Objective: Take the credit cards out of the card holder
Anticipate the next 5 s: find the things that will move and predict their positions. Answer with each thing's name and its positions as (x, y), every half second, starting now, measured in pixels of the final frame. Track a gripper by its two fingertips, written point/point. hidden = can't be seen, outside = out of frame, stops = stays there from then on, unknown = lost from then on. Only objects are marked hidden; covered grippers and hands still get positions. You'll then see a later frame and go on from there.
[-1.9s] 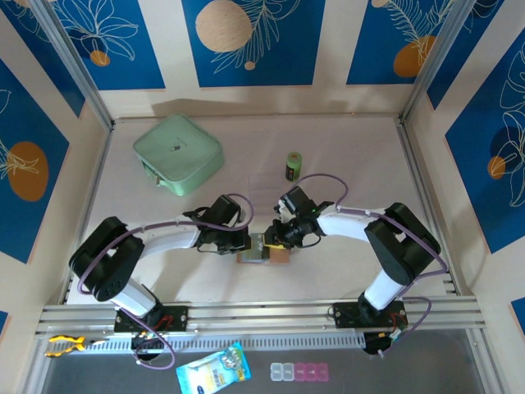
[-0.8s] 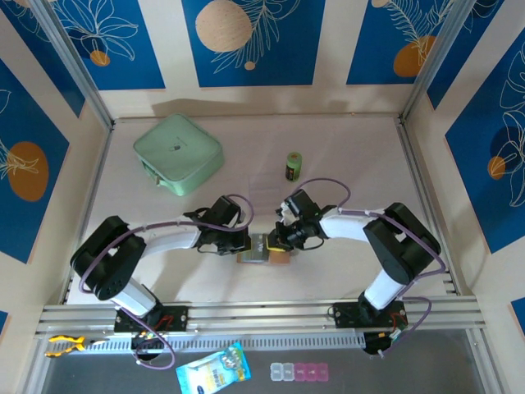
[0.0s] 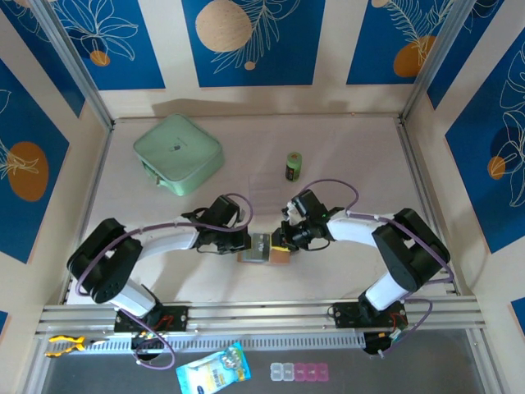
black credit card: (260, 247) (260, 247) (260, 247) (260, 247) (262, 245) (264, 245) (267, 245) (268, 246) (269, 246) (273, 236) (269, 205)
robot's left gripper: (250, 244)/(250, 244) (252, 243)/(252, 243) (251, 245)/(251, 245) (251, 245)/(251, 245) (251, 245)/(251, 245) (251, 245)/(251, 245) (251, 245)/(251, 245) (251, 245)/(251, 245) (251, 245)/(251, 245) (247, 234)/(248, 234) (233, 223)/(235, 222)
robot's right gripper: (275, 239)/(279, 241) (274, 240)/(278, 242) (271, 239)/(274, 241) (270, 239)/(272, 240) (275, 237)/(277, 237) (282, 240)/(284, 240) (276, 235)/(279, 236) (277, 236)/(280, 237) (279, 237)/(280, 237) (282, 225)/(283, 225) (280, 195)/(280, 195)

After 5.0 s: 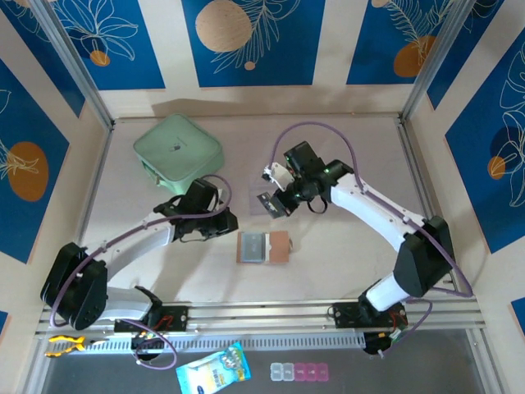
black credit card: (269, 205) (267, 193) (266, 195) (266, 205) (266, 210) stops
robot's left gripper: (233, 223)/(235, 223) (229, 222)/(231, 221) (224, 220)/(226, 219) (218, 223)/(221, 222) (218, 225)/(221, 224) (219, 224)/(222, 223) (219, 223)/(222, 222) (219, 223)/(222, 222) (221, 222)/(223, 220) (224, 222)/(226, 221) (233, 227)/(234, 227)
robot's right gripper: (280, 197)/(280, 197) (277, 185)/(277, 185) (276, 185)/(276, 185) (273, 198)/(273, 198) (273, 204)/(273, 203) (274, 205)/(274, 204) (275, 197)/(275, 196) (275, 195)/(276, 192) (275, 189)/(275, 189) (276, 192)/(276, 192) (277, 208)/(278, 208)

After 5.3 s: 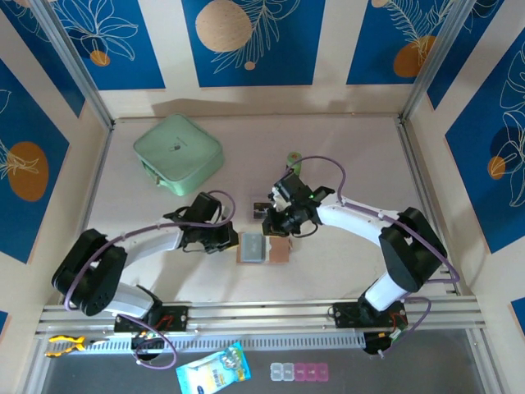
robot's left gripper: (238, 241)/(238, 241) (239, 246)/(239, 246) (238, 246)/(238, 246) (238, 246)/(238, 246) (237, 246)/(237, 246) (245, 239)/(249, 237) (252, 242)/(257, 240) (262, 235)/(268, 233) (272, 238)/(281, 235) (261, 237)/(270, 234) (243, 237)/(249, 235)
robot's right gripper: (269, 226)/(271, 226) (259, 230)/(267, 232) (254, 236)/(263, 238) (258, 239)/(266, 241) (262, 241)/(271, 243) (264, 242)/(271, 244) (265, 242)/(271, 243) (276, 230)/(282, 232) (292, 226)/(299, 229) (285, 232)/(292, 235) (263, 235)/(269, 237)

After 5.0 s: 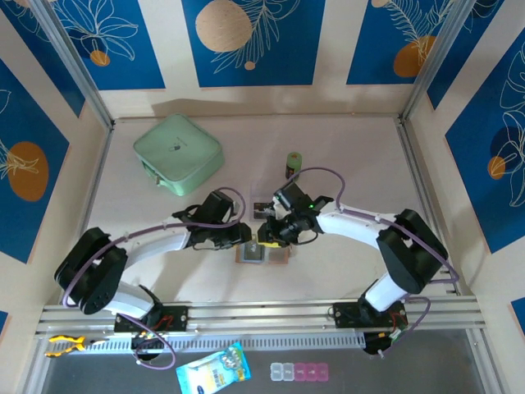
robot's left gripper: (244, 236)/(250, 234) (238, 246)/(243, 244) (237, 247)/(242, 246) (237, 247)/(242, 246) (237, 247)/(242, 246) (237, 247)/(242, 246) (238, 246)/(242, 245) (242, 240)/(245, 239) (250, 242)/(251, 242) stops

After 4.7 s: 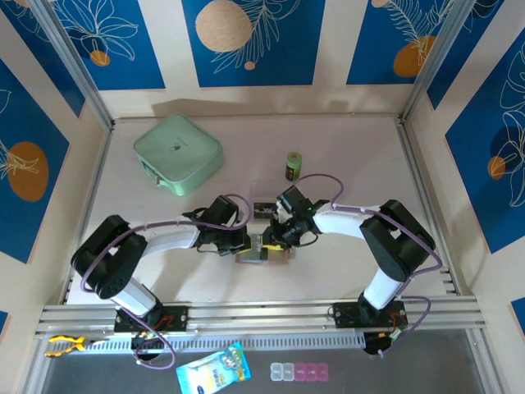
black credit card: (259, 247) (260, 247) (260, 247) (260, 246) (269, 241) (278, 231) (280, 219) (275, 205) (269, 196) (268, 208) (267, 211)
robot's left gripper: (250, 245)/(250, 245) (250, 244)/(250, 244) (250, 244)/(250, 244) (250, 244)/(250, 244) (250, 244)/(250, 244) (242, 242)/(250, 240) (238, 248)/(247, 246) (236, 246)/(245, 243) (230, 244)/(239, 241) (228, 244)/(238, 242) (233, 245)/(239, 243)
robot's right gripper: (267, 239)/(273, 240) (270, 240)/(275, 241) (268, 240)/(272, 241) (269, 238)/(270, 238) (281, 235)/(281, 235) (287, 220)/(287, 220) (290, 207)/(290, 207) (286, 190)/(286, 190) (280, 191)/(280, 190) (281, 199)/(282, 196) (281, 195)/(283, 191)

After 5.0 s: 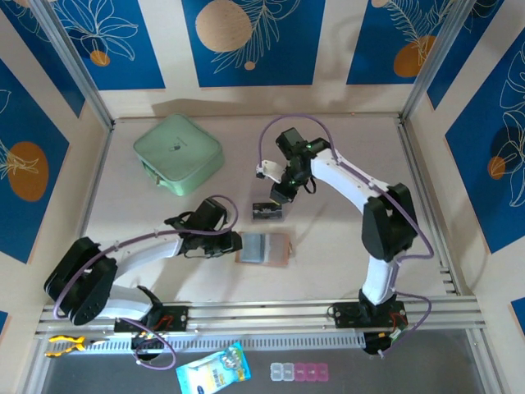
robot's left gripper: (233, 245)/(239, 243) (238, 244)/(240, 243) (236, 248)/(237, 248) (236, 249)/(237, 249) (236, 250)/(237, 249) (235, 248)/(236, 248) (243, 240)/(248, 238) (250, 245)/(255, 243) (256, 239)/(260, 238) (264, 240)/(271, 238) (269, 242)/(279, 239)
robot's right gripper: (280, 195)/(282, 191) (263, 220)/(267, 219) (262, 232)/(269, 233) (255, 236)/(263, 238) (257, 241)/(265, 242) (260, 241)/(268, 243) (264, 242)/(270, 243) (266, 242)/(270, 244) (268, 238)/(274, 240) (281, 226)/(287, 228) (300, 226)/(305, 228)

